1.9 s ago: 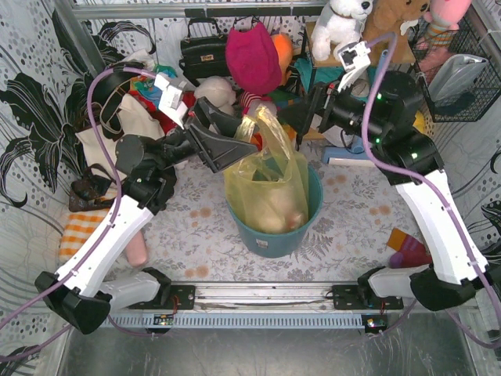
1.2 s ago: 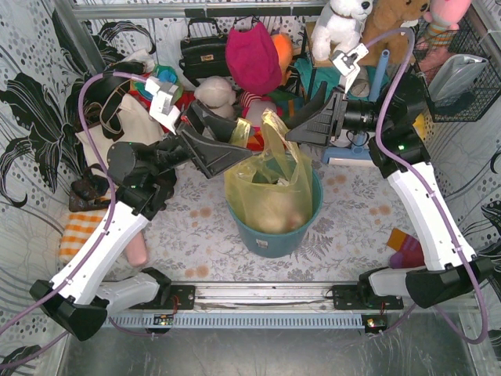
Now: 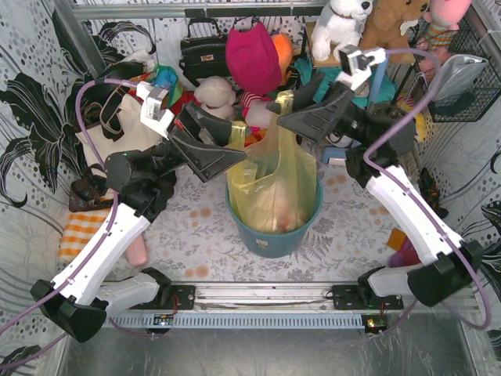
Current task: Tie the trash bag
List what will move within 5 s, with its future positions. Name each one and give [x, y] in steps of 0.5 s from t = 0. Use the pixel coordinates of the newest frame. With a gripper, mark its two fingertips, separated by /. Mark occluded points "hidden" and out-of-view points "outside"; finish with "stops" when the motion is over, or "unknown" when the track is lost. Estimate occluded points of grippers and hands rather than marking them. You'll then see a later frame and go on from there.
yellow trash bag: [272, 175] [277, 163] [276, 165] [276, 165] [282, 157] [283, 149] [279, 144] [274, 144] stops
teal plastic bin: [274, 205] [274, 205] [275, 198] [276, 191] [289, 193] [290, 186] [283, 180] [277, 178] [274, 178] stops
robot's left gripper: [250, 129]/[245, 153] [243, 105]/[237, 133] [248, 82]/[235, 112] [246, 115]/[236, 139] [231, 94]/[230, 120] [243, 63]/[244, 83] [250, 91]/[250, 104] [229, 81]/[227, 104] [240, 68]/[240, 86] [242, 86]/[244, 101] [232, 91]/[241, 105]
robot's right gripper: [279, 117]/[270, 103] [310, 109]/[312, 87] [299, 102]/[305, 85] [296, 115]/[302, 101] [300, 102]/[309, 87] [291, 83]/[302, 70] [282, 109]/[293, 100] [289, 88]/[299, 76] [277, 75]/[287, 66] [279, 90]/[290, 80] [289, 101]/[304, 93]

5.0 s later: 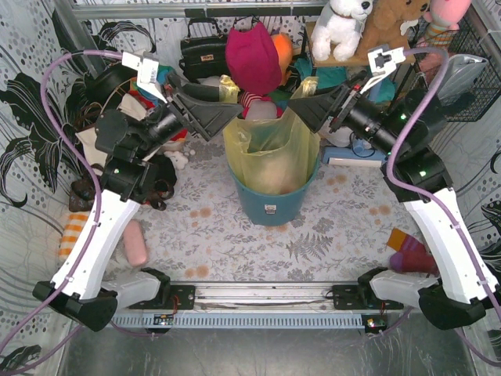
robot's left gripper: [231, 90]/[241, 106] [218, 95]/[234, 108] [258, 82]/[265, 107] [288, 84]/[306, 102] [287, 90]/[310, 108] [284, 84]/[308, 106] [283, 80]/[306, 102] [283, 84]/[306, 105] [282, 81]/[308, 100] [289, 79]/[302, 90] [298, 86]/[299, 87]
robot's right gripper: [291, 100]/[306, 92] [303, 81]/[320, 78] [308, 83]/[318, 83] [314, 82]/[317, 82] [311, 79]/[311, 79] [310, 75]/[310, 75] [308, 72]/[317, 72] [305, 75]/[305, 75] [300, 80]/[300, 80] [301, 85]/[301, 85] [302, 82]/[315, 80]

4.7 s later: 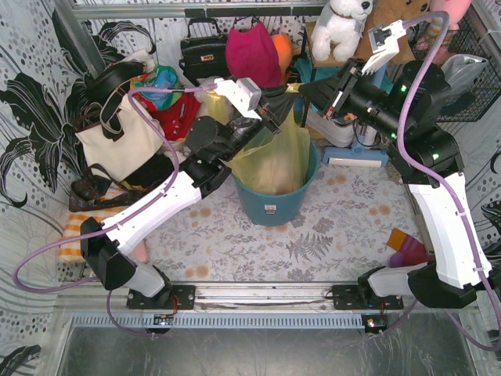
robot's left gripper: [295, 83]/[299, 87] [301, 89]/[301, 90] [302, 91]/[303, 92] [304, 90]/[304, 91] [305, 92]/[306, 93] [305, 93]/[307, 95] [303, 89]/[304, 90] [301, 88]/[301, 88] [304, 92]/[305, 92] [305, 91]/[306, 92] [302, 89]/[311, 100]
robot's right gripper: [302, 86]/[304, 86] [298, 82]/[309, 81] [296, 86]/[302, 86] [294, 90]/[305, 89] [305, 89]/[305, 89] [309, 87]/[309, 87] [306, 95]/[314, 94] [302, 90]/[311, 88] [297, 91]/[303, 90] [303, 91]/[303, 91] [308, 84]/[308, 84]

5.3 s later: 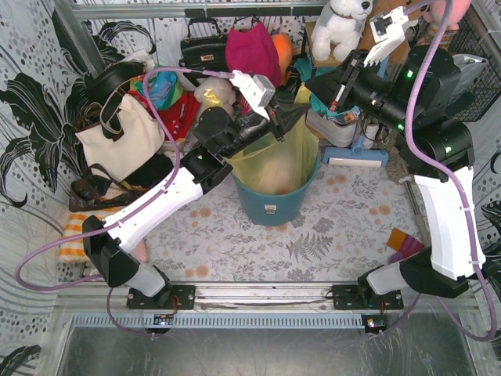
yellow trash bag: [271, 145] [271, 145] [270, 144] [270, 145] [271, 145] [270, 149] [270, 154] [269, 159] stops
robot's left gripper: [308, 100]/[310, 102] [302, 88]/[312, 101] [302, 80]/[311, 91] [305, 81]/[313, 90] [310, 87]/[310, 87] [309, 108]/[309, 108] [306, 133]/[306, 133] [300, 137]/[300, 137] [301, 143]/[301, 143] [302, 150]/[302, 150] [301, 151]/[301, 151]
robot's right gripper: [308, 81]/[308, 81] [308, 81]/[308, 81] [308, 82]/[308, 82] [309, 82]/[309, 82] [309, 83]/[309, 83] [301, 83]/[312, 80] [267, 89]/[280, 80] [224, 103]/[235, 87] [218, 105]/[226, 92] [216, 115]/[225, 97] [219, 103]/[221, 101]

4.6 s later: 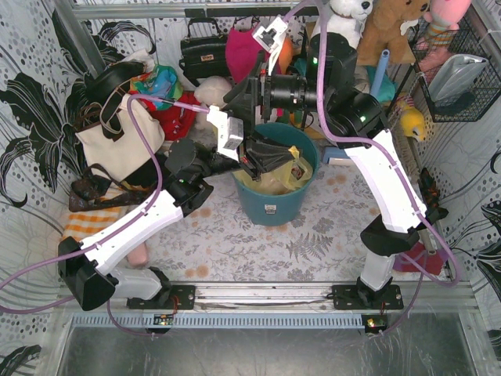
robot's left gripper: [302, 151]/[302, 151] [301, 151]/[301, 151] [303, 142]/[303, 142] [304, 142]/[304, 142] [304, 141]/[304, 141] [304, 141]/[304, 141] [304, 138]/[304, 138] [290, 116]/[290, 116] [279, 116]/[279, 116] [272, 109]/[272, 109] [273, 108]/[273, 108]
robot's right gripper: [216, 115]/[224, 98] [221, 100]/[221, 100] [224, 93]/[225, 92] [224, 94]/[228, 90] [227, 97]/[234, 89] [228, 100]/[235, 93] [232, 90]/[232, 90] [258, 85]/[258, 85] [276, 100]/[276, 100] [283, 117]/[283, 117] [275, 136]/[275, 136]

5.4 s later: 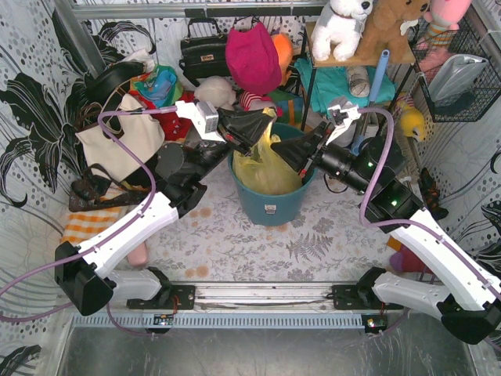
robot's left gripper: [274, 109]/[274, 109] [276, 108]/[276, 108] [278, 109]/[278, 109] [278, 109]/[278, 109] [278, 110]/[278, 110] [278, 110]/[278, 110] [276, 111]/[284, 122] [237, 107]/[254, 122] [236, 120]/[249, 129] [255, 142]/[257, 145] [255, 148]/[255, 148]
robot's right gripper: [272, 144]/[272, 144] [269, 152]/[269, 152] [261, 156]/[261, 156] [255, 153]/[255, 153] [258, 151]/[258, 151] [253, 158]/[253, 158] [263, 148]/[263, 148] [271, 144]/[271, 144] [264, 147]/[264, 147] [255, 152]/[255, 152] [259, 147]/[259, 147]

